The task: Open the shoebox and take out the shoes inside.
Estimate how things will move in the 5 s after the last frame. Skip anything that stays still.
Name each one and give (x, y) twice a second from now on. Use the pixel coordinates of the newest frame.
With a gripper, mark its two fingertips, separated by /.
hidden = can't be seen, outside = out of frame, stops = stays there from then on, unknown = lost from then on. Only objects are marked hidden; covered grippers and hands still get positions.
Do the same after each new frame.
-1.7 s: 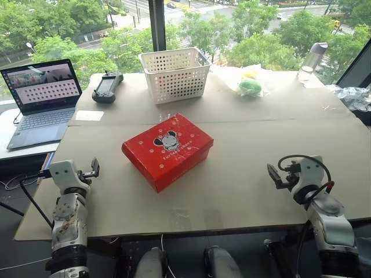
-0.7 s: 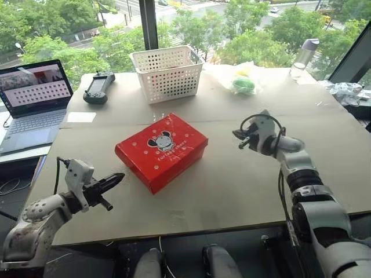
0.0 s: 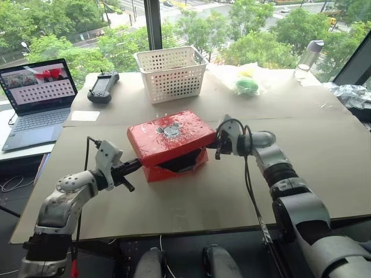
red shoebox: (172, 146) (203, 144) (233, 141) (229, 141) (229, 141) (227, 140) (225, 138) (223, 128) (222, 127) (221, 134) (221, 134)
left gripper: (143, 159)/(145, 162) (170, 154)/(172, 156) (198, 149)/(199, 151) (177, 154)/(179, 156) (171, 160)/(172, 162) (155, 155)/(156, 157) (150, 153)/(152, 155) (155, 154)/(157, 156) (157, 153)/(159, 155) (156, 149)/(157, 151) (155, 149)/(157, 150)
right gripper: (206, 146)/(207, 144) (236, 146)/(237, 144) (265, 147)/(267, 144) (257, 158)/(258, 156) (237, 174)/(238, 173) (234, 164)/(235, 162) (232, 147)/(233, 145) (224, 104)/(225, 102) (227, 89)/(228, 87) (224, 118)/(228, 103) (213, 140)/(219, 119)

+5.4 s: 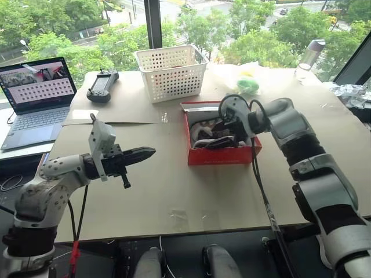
white sneaker with brown stripes: (220, 144) (220, 144) (220, 145) (221, 142) (240, 115) (264, 80) hidden (322, 160) (329, 161) (335, 163) (336, 163)
left gripper: (155, 149)/(156, 151) (163, 150)/(164, 152) (171, 152)/(173, 154) (173, 154)/(174, 156) (175, 156)/(176, 158) (177, 157)/(178, 159) (179, 156)/(181, 159) stops
right gripper: (205, 147)/(212, 129) (206, 150)/(212, 133) (208, 152)/(211, 139) (209, 146)/(211, 138) (227, 117)/(229, 110) (264, 92)/(266, 86) (314, 141)/(317, 135) (285, 149)/(303, 142) (257, 141)/(267, 135) (229, 134)/(232, 127) (222, 133)/(224, 126)

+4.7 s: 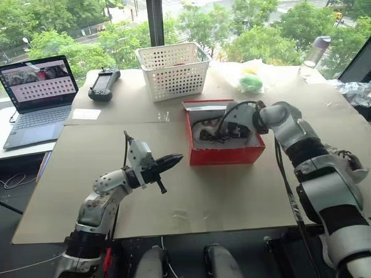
white sneaker with brown stripes: (216, 130) (216, 130) (216, 130) (214, 131) (210, 133) (209, 131) (212, 123) (225, 112) (288, 105) (308, 147) (309, 157)
right gripper: (221, 133)/(223, 126) (222, 133)/(224, 126) (223, 133)/(226, 126) (224, 133)/(227, 127) (225, 132)/(227, 128) (227, 127)/(228, 125) (233, 117)/(234, 115) (248, 108)/(250, 105) (308, 116)/(310, 114) (326, 162)/(327, 159) (327, 172)/(332, 167)

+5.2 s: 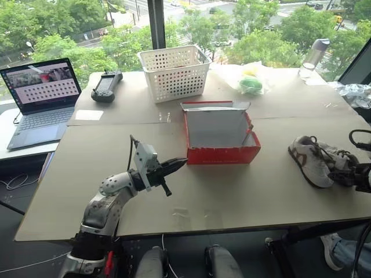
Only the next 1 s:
left gripper: (186, 158)/(187, 160) (180, 158)/(181, 159) (160, 141)/(162, 143)
right gripper: (328, 176)/(334, 170) (313, 125)/(320, 122) (285, 143)/(294, 142)

